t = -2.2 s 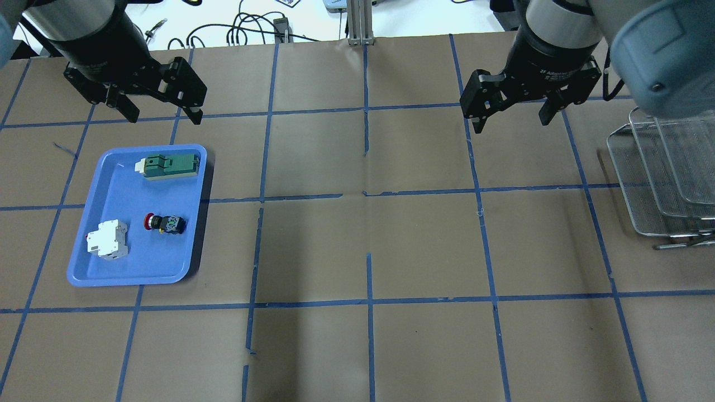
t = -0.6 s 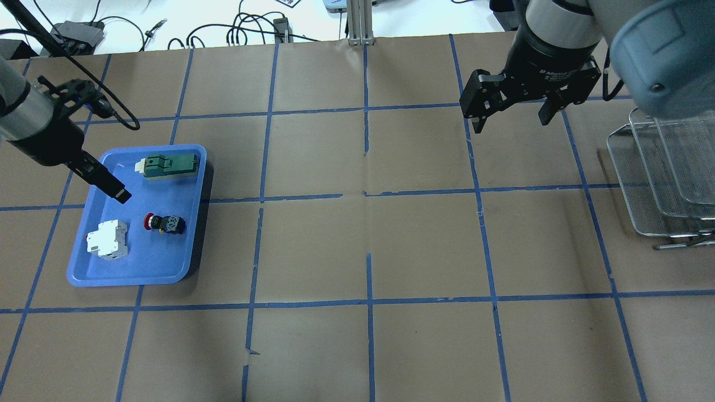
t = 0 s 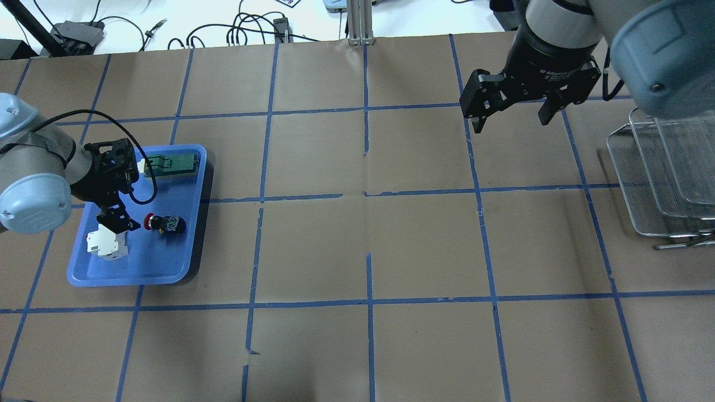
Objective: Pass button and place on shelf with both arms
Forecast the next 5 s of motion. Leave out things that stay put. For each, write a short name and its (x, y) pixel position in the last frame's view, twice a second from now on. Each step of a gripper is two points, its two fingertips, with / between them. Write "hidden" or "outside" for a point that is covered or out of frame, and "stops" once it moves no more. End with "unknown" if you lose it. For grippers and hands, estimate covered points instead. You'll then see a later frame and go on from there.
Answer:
red-capped push button: (164, 223) (164, 223) (164, 223) (164, 223) (164, 223) (163, 221) (161, 203) (202, 180) (271, 170) (344, 163) (409, 154)
robot's left gripper: (130, 193)/(137, 226) (143, 201)/(143, 235) (158, 202)/(154, 237) (161, 207)/(157, 241) (163, 209)/(158, 242) (162, 217)/(160, 231) (155, 203)/(157, 216) (190, 182)/(194, 195) (286, 168)/(294, 178) (364, 176)/(377, 176) (415, 171)/(426, 162)
robot's right gripper: (479, 127)/(540, 121) (479, 128)/(540, 121) (480, 125)/(542, 118) (482, 125)/(546, 117) (481, 126)/(546, 119) (482, 130)/(547, 123) (490, 122)/(554, 117) (531, 92)/(590, 94) (542, 75)/(584, 97) (543, 69)/(583, 94) (513, 74)/(561, 94)

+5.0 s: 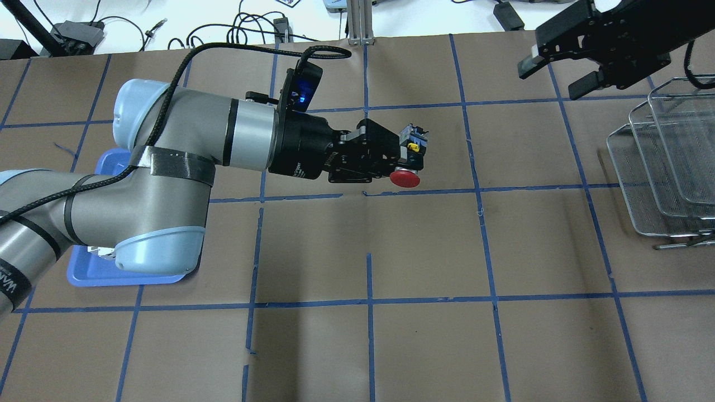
red-capped push button: (410, 156) (402, 136) (394, 116) (389, 110) (387, 108) stops
robot's left gripper: (412, 172)/(423, 163) (429, 157)/(438, 146) (401, 127)/(406, 114) (397, 125)/(401, 111) (396, 125)/(401, 111) (397, 124)/(401, 110) (396, 123)/(400, 109) (395, 123)/(399, 109) (393, 122)/(398, 108) (393, 121)/(397, 107) (381, 131)/(390, 93)
robot's right gripper: (519, 73)/(566, 93) (448, 77)/(500, 102) (423, 80)/(476, 113) (417, 66)/(469, 103) (406, 46)/(458, 84) (372, 70)/(428, 102) (368, 77)/(420, 106) (361, 96)/(395, 113) (361, 96)/(393, 112) (368, 100)/(388, 109) (368, 99)/(388, 109)

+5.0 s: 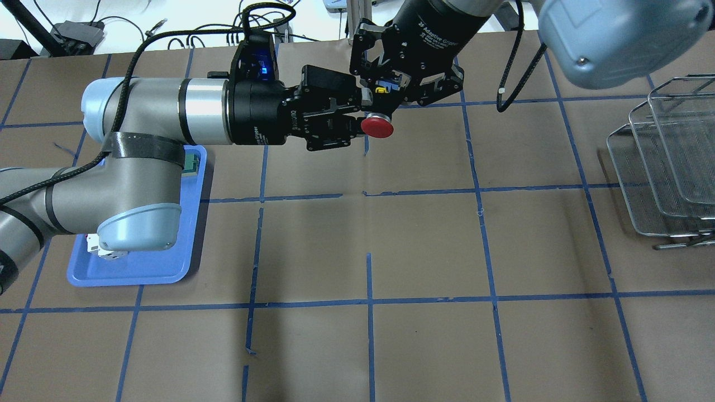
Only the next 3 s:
red-capped push button: (381, 106) (416, 99) (540, 98) (646, 127) hidden (711, 142) (711, 136)
robot's left gripper: (383, 130)/(392, 95) (345, 114)/(350, 71) (292, 123)/(308, 88) (239, 144)/(272, 121) (168, 117)/(219, 106) (144, 121)/(202, 120) (140, 124)/(198, 123)
robot's right gripper: (367, 100)/(387, 109) (394, 88)/(414, 97) (521, 93)/(543, 98) (628, 123)/(650, 126) (704, 137)/outside (707, 138)/outside (697, 131)/outside

